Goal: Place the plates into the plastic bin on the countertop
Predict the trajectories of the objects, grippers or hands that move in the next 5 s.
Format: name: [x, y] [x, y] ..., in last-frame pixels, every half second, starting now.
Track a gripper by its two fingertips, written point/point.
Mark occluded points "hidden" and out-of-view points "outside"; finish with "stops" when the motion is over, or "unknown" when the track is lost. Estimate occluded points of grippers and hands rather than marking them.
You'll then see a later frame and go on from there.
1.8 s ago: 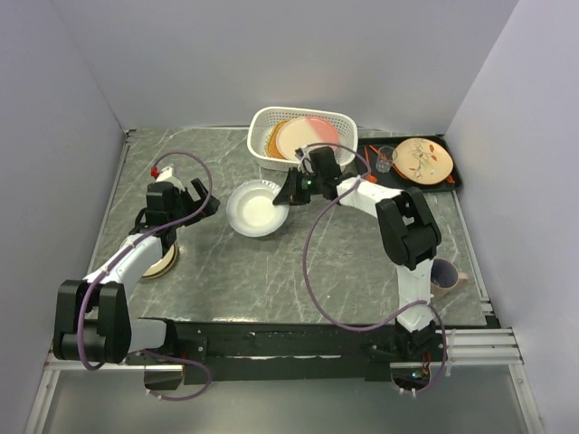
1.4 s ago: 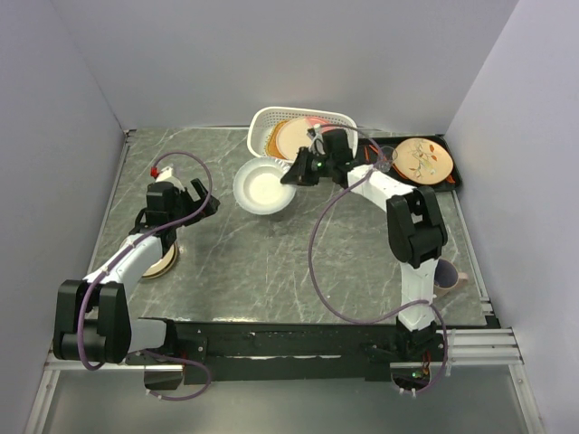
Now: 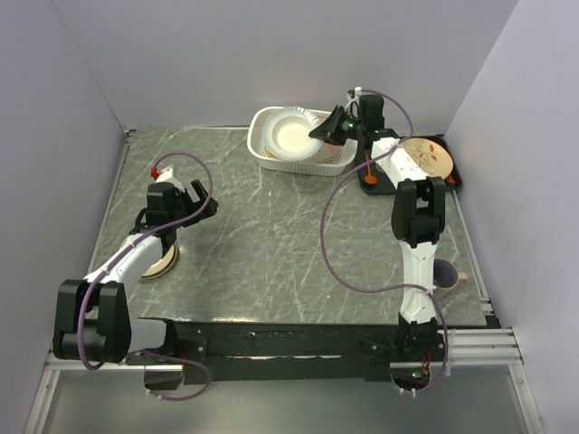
white deep plate: [293, 134] [299, 124] [301, 126] [304, 134] stops
robot's left gripper: [191, 213]/[216, 203] [191, 213]/[216, 203] [191, 213]/[216, 203] [191, 213]/[216, 203] [191, 213]/[216, 203] [190, 212]/[216, 202] [190, 211]/[215, 200] [187, 215]/[212, 203] [181, 213]/[206, 198] [170, 213]/[191, 194] [162, 207]/[183, 188]
robot's right gripper: [310, 135]/[312, 136] [316, 125]/[317, 126] [317, 130]/[319, 131] [320, 137]/[321, 138] [319, 137]/[325, 143] [328, 138]/[342, 149] [325, 127]/[338, 137] [273, 158]/[288, 164] [229, 209]/[245, 210] [197, 228]/[211, 227] [184, 244]/[198, 242]

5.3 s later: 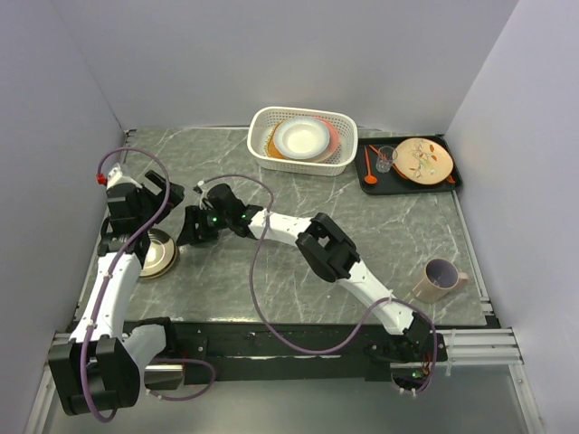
cream plate with dark patch: [152, 252] [151, 252] [150, 252] [172, 243] [200, 231] [229, 218] [238, 215] [242, 214] stops
black plate: [153, 254] [152, 254] [150, 254] [173, 245] [202, 233] [231, 221] [240, 217] [244, 215] stops
brown plate: [154, 256] [153, 256] [152, 256] [174, 247] [203, 235] [232, 224] [241, 220] [245, 218] stops
robot's left gripper: [160, 207]/[181, 187] [158, 206]/[179, 186] [158, 205]/[179, 185] [158, 205]/[179, 185] [160, 205]/[181, 186] [172, 213]/[191, 195] [188, 219]/[208, 202] [197, 221]/[216, 206] [215, 223]/[222, 218] [221, 219]/[221, 219] [223, 218]/[224, 217]
robot's right gripper: [177, 245]/[189, 244] [166, 253]/[178, 252] [169, 254]/[176, 254] [172, 258]/[174, 258] [201, 242]/[202, 242] [253, 216]/[254, 216] [263, 211]/[267, 213] stops

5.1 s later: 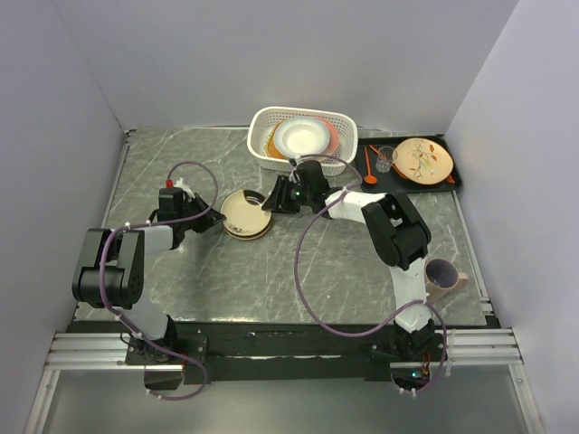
cream plate with dark patch: [246, 212] [246, 212] [245, 210] [245, 209] [244, 207] [244, 206] [245, 208] [247, 202] [257, 181] [279, 147] [293, 128]
robot's left gripper: [224, 217]/[224, 217] [225, 217]/[225, 216] [218, 220]/[232, 210] [212, 216]/[231, 203] [205, 209]/[224, 196] [202, 205]/[222, 193] [201, 205]/[221, 193] [196, 205]/[216, 193] [195, 206]/[215, 194] [197, 208]/[217, 196] [198, 210]/[218, 198]
robot's right gripper: [262, 208]/[270, 210] [270, 210]/[270, 210] [269, 206]/[269, 206] [268, 205]/[268, 205] [267, 203]/[267, 203] [268, 203]/[268, 203] [268, 204]/[268, 204] [269, 200]/[269, 200] [280, 179]/[280, 179] [308, 139]/[308, 139] [316, 129]/[316, 129]

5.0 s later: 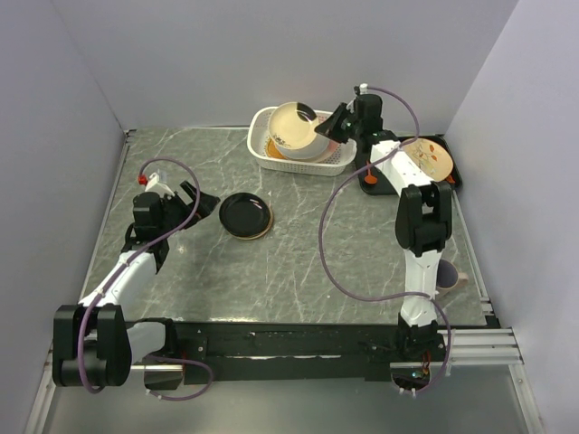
cream plate with dark patch: [294, 126] [298, 129] [302, 132] [303, 131] [305, 137] stops
robot's left gripper: [198, 210]/[218, 198] [198, 210]/[218, 199] [199, 212]/[219, 200] [199, 212]/[219, 200] [199, 212]/[219, 200] [203, 217]/[221, 205] [210, 227]/[226, 216] [216, 222]/[225, 215] [223, 219]/[223, 219] [223, 217]/[223, 217] [224, 210]/[224, 210]
robot's right gripper: [317, 129]/[317, 129] [322, 127]/[322, 127] [323, 135]/[323, 135] [325, 135]/[325, 136] [324, 133]/[331, 138] [324, 141]/[336, 150] [315, 154]/[327, 162] [304, 170]/[316, 178] [304, 171]/[316, 179] [302, 172]/[314, 179] [290, 178]/[304, 185]

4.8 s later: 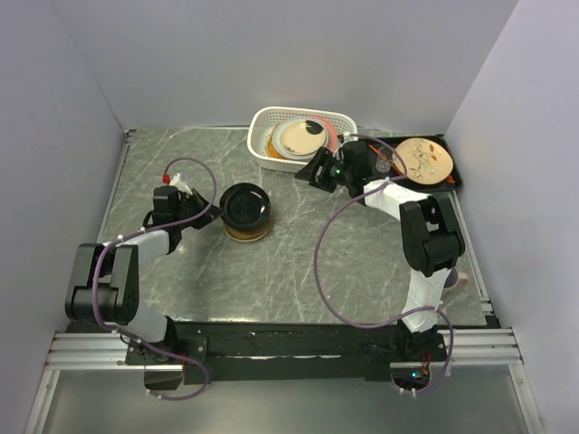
black plate: [245, 206] [247, 203] [247, 202] [246, 201] [245, 202] [245, 203] [245, 203] [251, 193] [267, 163] [286, 133] [295, 129]
robot's left gripper: [223, 211]/[223, 211] [224, 208]/[225, 208] [224, 207]/[225, 207] [223, 206]/[223, 206] [220, 208]/[226, 205] [214, 209]/[232, 198] [212, 209]/[231, 199] [207, 205]/[227, 194] stops
robot's right gripper: [296, 175]/[309, 182] [268, 189]/[284, 194] [254, 193]/[267, 196] [259, 198]/[259, 198] [259, 199]/[259, 199] [259, 200]/[259, 200] [259, 200]/[259, 200] [264, 196]/[264, 196] [282, 161]/[283, 162] [301, 131]/[301, 131] [310, 130]/[310, 131]

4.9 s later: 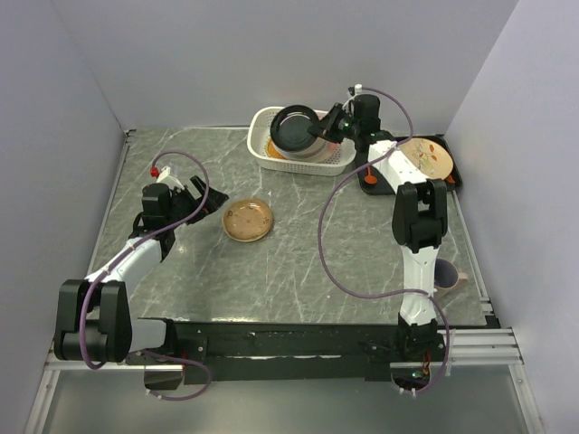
robot's left gripper: [207, 207]/[227, 196] [208, 208]/[227, 197] [208, 210]/[228, 199] [208, 210]/[228, 199] [208, 210]/[228, 199] [210, 216]/[230, 205] [215, 222]/[231, 212] [224, 226]/[229, 223] [228, 224]/[229, 224] stops
robot's right gripper: [310, 130]/[310, 131] [312, 130]/[313, 131] [316, 133]/[316, 133] [312, 135]/[318, 140] [313, 133]/[325, 143] [318, 124]/[331, 134] [314, 158]/[327, 167] [281, 184]/[294, 191] [269, 199]/[282, 204] [265, 205]/[274, 207] [263, 212]/[268, 214]

